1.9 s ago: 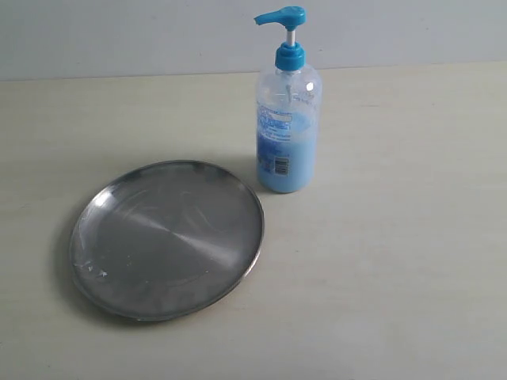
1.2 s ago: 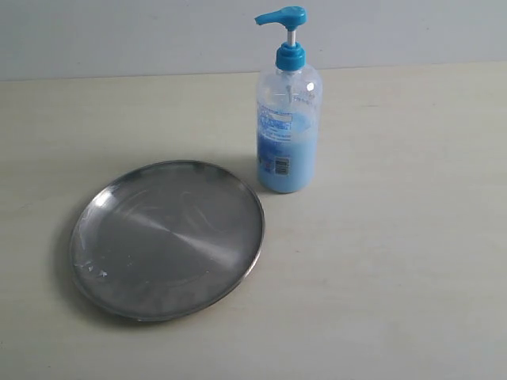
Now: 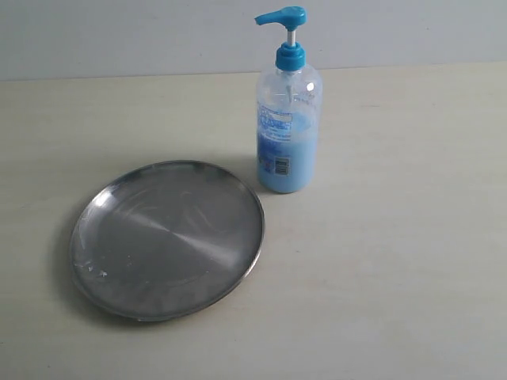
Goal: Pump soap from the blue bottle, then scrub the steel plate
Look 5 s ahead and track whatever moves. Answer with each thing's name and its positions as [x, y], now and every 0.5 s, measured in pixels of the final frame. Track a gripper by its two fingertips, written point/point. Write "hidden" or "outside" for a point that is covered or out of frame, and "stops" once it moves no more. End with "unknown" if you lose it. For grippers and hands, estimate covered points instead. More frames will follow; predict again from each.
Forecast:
robot's right gripper: outside outside [485, 95]/[485, 95] [406, 107]/[406, 107] [389, 115]/[390, 115] [359, 141]/[365, 138] [306, 158]/[367, 116] [297, 126]/[357, 91] [266, 124]/[318, 94] [251, 121]/[305, 93] [248, 137]/[300, 110]

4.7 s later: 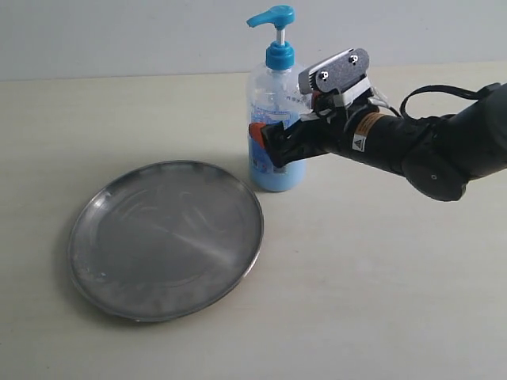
blue soap pump bottle: [279, 116] [277, 115] [276, 114] [275, 113] [261, 116] [260, 116] [249, 118] [249, 118] [245, 120] [241, 121] [241, 121]
robot's right gripper: [251, 131]/[304, 103] [250, 129]/[294, 105] [253, 128]/[297, 102] [250, 130]/[294, 99] [240, 135]/[281, 98] [240, 136]/[281, 97] [231, 140]/[271, 97] [229, 140]/[271, 99] [226, 144]/[267, 102] stops

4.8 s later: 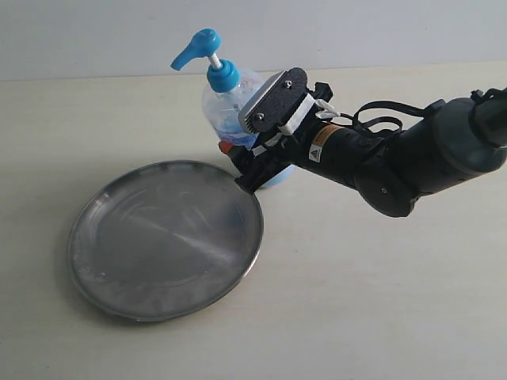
robot's left gripper: outside outside outside outside outside outside outside outside outside outside [65, 44]/[67, 44]

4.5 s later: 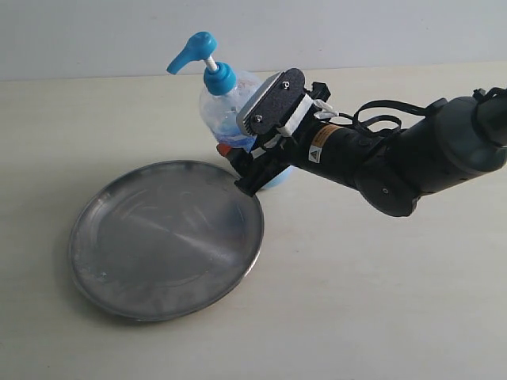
robot's left gripper: outside [65, 44]/[67, 44] [183, 4]/[185, 4] [202, 10]/[203, 11] [209, 23]/[210, 23] [205, 27]/[206, 27] [205, 30]/[207, 30] [209, 36]/[210, 36] [213, 43]/[214, 43] [222, 63]/[223, 63] [227, 64]/[229, 64]

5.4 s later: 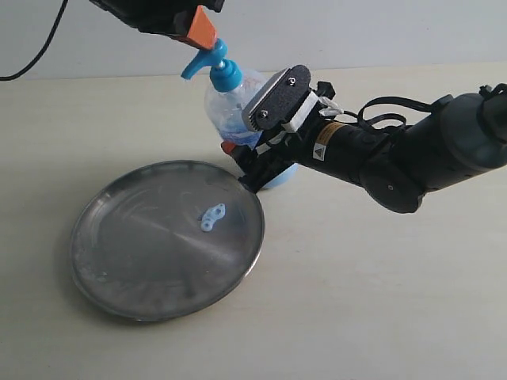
blue soap pump bottle: [245, 123] [243, 122] [241, 122] [253, 119] [262, 117] [264, 117] [267, 116] stops
robot's left gripper: [218, 48]/[219, 48] outside outside outside [102, 19]/[103, 19] [101, 35]/[102, 35] stops
robot's right gripper: [223, 146]/[262, 102] [216, 151]/[253, 104] [221, 145]/[262, 102] [239, 132]/[284, 101] [236, 131]/[281, 102] [238, 128]/[283, 104] [241, 124]/[288, 102] [240, 125]/[289, 102] [235, 105]/[288, 82] [229, 97]/[285, 69] [228, 85]/[287, 55]

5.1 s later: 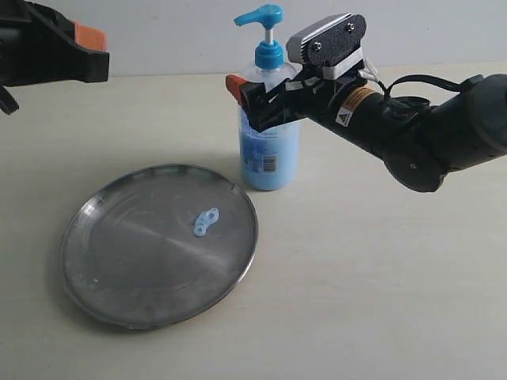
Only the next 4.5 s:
robot's left gripper: [100, 34]/[101, 34] [100, 34]/[101, 34] [101, 34]/[102, 34] [101, 35]/[103, 35] [113, 50]/[115, 51] [113, 51]/[115, 51] [128, 81]/[130, 82] [149, 139]/[150, 139] [175, 194]/[176, 194] [198, 219]/[199, 219]
robot's right gripper: [229, 81]/[288, 50] [238, 47]/[304, 16] [261, 56]/[330, 27] [299, 66]/[374, 37] [366, 104]/[442, 72] [437, 81]/outside outside outside outside outside

